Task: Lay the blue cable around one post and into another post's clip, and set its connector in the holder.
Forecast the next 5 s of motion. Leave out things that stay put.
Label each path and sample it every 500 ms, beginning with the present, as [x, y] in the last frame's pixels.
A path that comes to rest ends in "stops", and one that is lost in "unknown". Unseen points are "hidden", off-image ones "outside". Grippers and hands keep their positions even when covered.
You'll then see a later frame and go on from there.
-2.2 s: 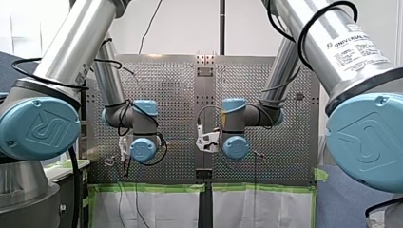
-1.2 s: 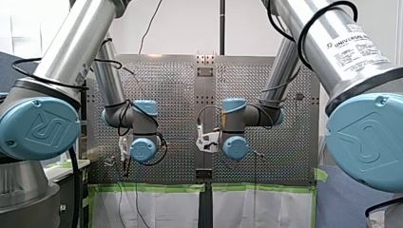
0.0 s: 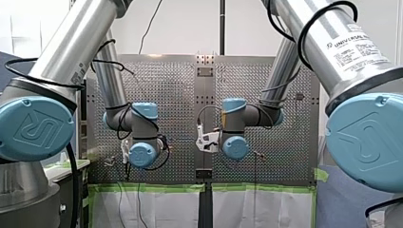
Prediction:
blue cable: [142, 185] [141, 184] [140, 184] [142, 178] [145, 165] [147, 152] [145, 140] [137, 130] [128, 123] stops
robot's left gripper: [162, 141] [162, 141] [162, 141] [168, 132] [159, 118] [155, 96] [143, 81] [133, 63] [126, 48] [125, 48] [119, 45]
robot's right gripper: [218, 135] [214, 134] [212, 137] [209, 128] [207, 102] [206, 70] [208, 51] [207, 53] [203, 49] [196, 45] [188, 45]

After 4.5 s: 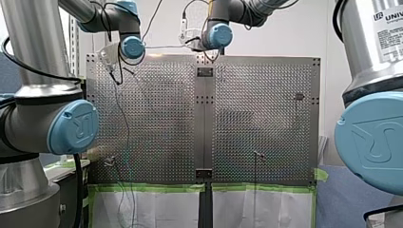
blue cable: [128, 122] [127, 122] [115, 122] [113, 125] [111, 128] [111, 130] [113, 133] [117, 135] [121, 137] [123, 137] [125, 135]
robot's left gripper: [125, 48] [119, 45] [112, 42] [110, 51] [105, 58] [108, 67] [112, 74] [117, 81] [119, 84] [121, 88] [120, 87]
robot's right gripper: [196, 45] [188, 45] [181, 46] [179, 48] [178, 53] [184, 57] [191, 64] [197, 70] [207, 77] [216, 87] [225, 96]

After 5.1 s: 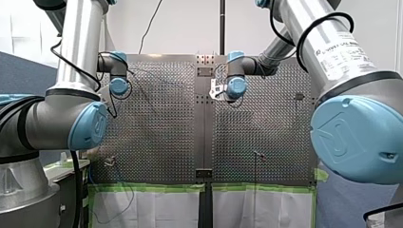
blue cable: [126, 135] [132, 130] [141, 127] [151, 123] [160, 124] [164, 126] [168, 127] [171, 130] [173, 135] [172, 140] [170, 139]
robot's left gripper: [120, 88] [123, 93] stops
robot's right gripper: [229, 97] [251, 98] [271, 108] [299, 130] [316, 160] [321, 171] [328, 172] [329, 187] [326, 210] [311, 223] [299, 202]

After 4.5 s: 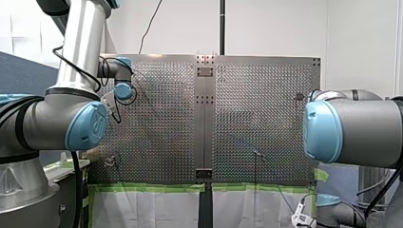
blue cable: [172, 140] [170, 139] [168, 138] [167, 135] [165, 133] [164, 132] [164, 134] stops
robot's left gripper: [126, 94] [126, 94] [126, 94] [126, 94] [127, 94] [128, 94] [129, 94] [129, 94] [128, 94] [124, 99] [126, 105]
robot's right gripper: [311, 223] [299, 202] [306, 185] [314, 170] [307, 151] [303, 139] [293, 144] [294, 150] [297, 163] stops

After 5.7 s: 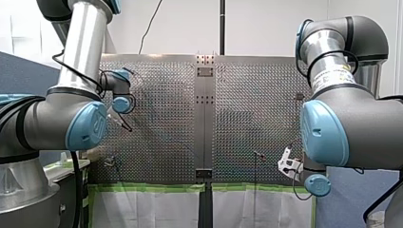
robot's left gripper: [127, 100] [126, 97] [124, 103] [123, 114] [122, 117] [127, 128] [121, 130] [118, 129] [119, 121] [121, 126] [125, 125]
robot's right gripper: [296, 165] [296, 165] [295, 165] [294, 164] [290, 164] stops

